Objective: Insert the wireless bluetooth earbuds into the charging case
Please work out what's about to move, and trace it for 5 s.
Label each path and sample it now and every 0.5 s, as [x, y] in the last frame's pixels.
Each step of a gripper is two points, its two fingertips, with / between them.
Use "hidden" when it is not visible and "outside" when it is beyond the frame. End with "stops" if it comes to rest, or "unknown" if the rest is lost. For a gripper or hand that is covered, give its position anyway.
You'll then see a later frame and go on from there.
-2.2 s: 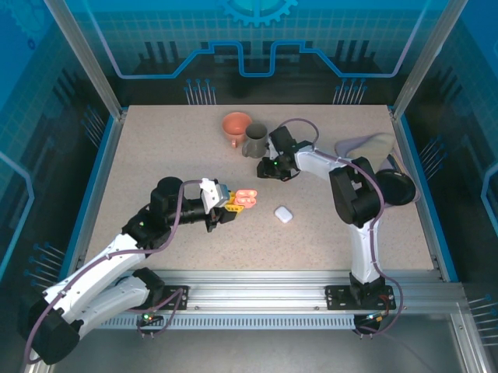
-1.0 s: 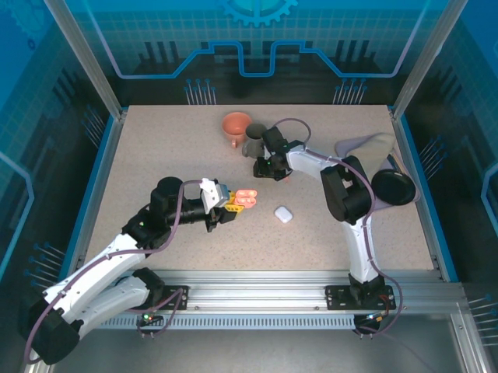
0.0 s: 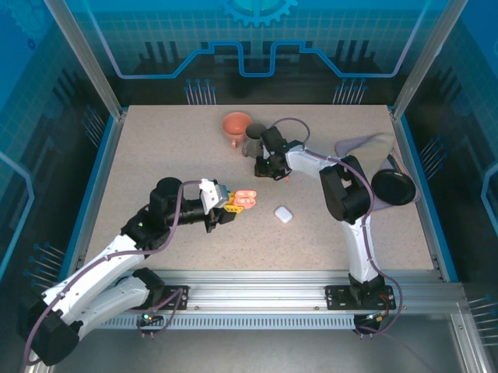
pink earbud: hidden hidden [275, 166] [265, 173] [255, 186] [249, 193] stops
robot's left gripper: [240, 202]/[242, 207] [240, 202]/[242, 207] [243, 201]/[245, 206] [248, 199]/[250, 203] stops
robot's right gripper: [258, 174]/[262, 174] [266, 177]/[270, 177] [278, 164]/[282, 163] [269, 171]/[273, 167] [258, 188]/[262, 183] [254, 192]/[257, 187] [253, 191]/[257, 187] [256, 188]/[259, 184] [252, 189]/[256, 184] [249, 191]/[253, 187] [248, 195]/[252, 189]

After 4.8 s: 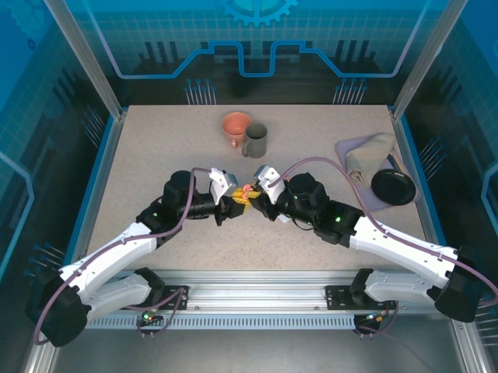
robot's right gripper: [249, 193]/[253, 188] [248, 197]/[252, 190] [252, 182]/[265, 167] [292, 165]/[316, 158] [289, 179]/[306, 175] [278, 174]/[292, 170] [280, 178]/[291, 175] [278, 181]/[287, 177] [280, 181]/[287, 178] stops

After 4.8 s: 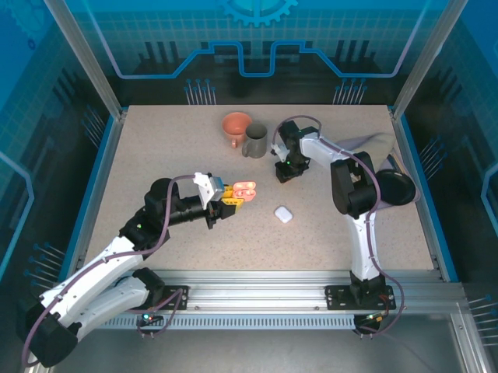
robot's right gripper: [282, 181]/[287, 179] [285, 183]/[289, 181] [291, 171]/[295, 168] [289, 166]/[293, 161] [271, 175]/[275, 169] [259, 182]/[261, 175] [253, 185]/[254, 178] [253, 185]/[254, 177] [250, 188]/[251, 180] [253, 185]/[254, 179] [254, 183]/[255, 177]

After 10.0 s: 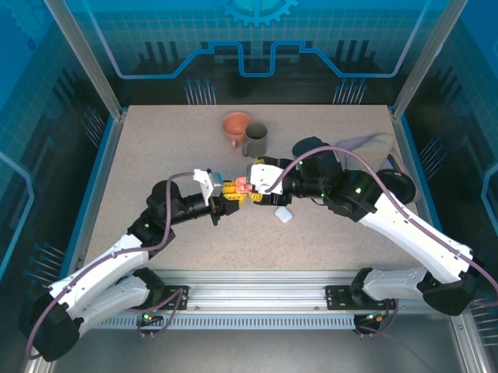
pink charging case: [246, 186] [247, 186] [247, 187] [247, 188] [248, 191] [248, 192] [248, 192] [248, 194] [250, 196] [255, 204] [252, 223]
robot's left gripper: [244, 190]/[246, 194] [243, 190]/[245, 195] [243, 192]/[245, 196] [243, 191]/[245, 196] [244, 192]/[246, 197] [245, 192]/[247, 197] [245, 192]/[247, 197] [245, 194]/[246, 199] [238, 184]/[246, 206] [217, 170]/[233, 201] [215, 170]/[232, 200]
robot's right gripper: [252, 192]/[254, 170] [268, 194]/[274, 155] [254, 201]/[254, 167] [251, 212]/[249, 181] [253, 208]/[252, 183] [259, 204]/[260, 178] [254, 203]/[254, 187] [253, 200]/[252, 193] [257, 201]/[257, 195] [260, 208]/[262, 203] [255, 229]/[257, 226]

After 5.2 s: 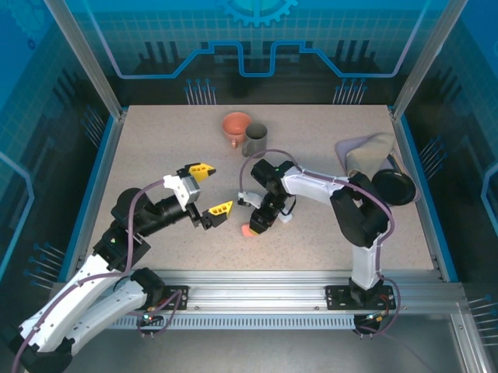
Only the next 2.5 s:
robot's left gripper: [215, 171]/[232, 201] [215, 171]/[232, 201] [209, 164]/[232, 190] [159, 166]/[190, 166] [152, 183]/[180, 180] [164, 182]/[191, 184]
robot's right gripper: [254, 233]/[256, 229] [254, 235]/[258, 231] [258, 228]/[266, 220] [293, 192]/[314, 179] [336, 193]/[364, 192] [335, 185]/[362, 187]

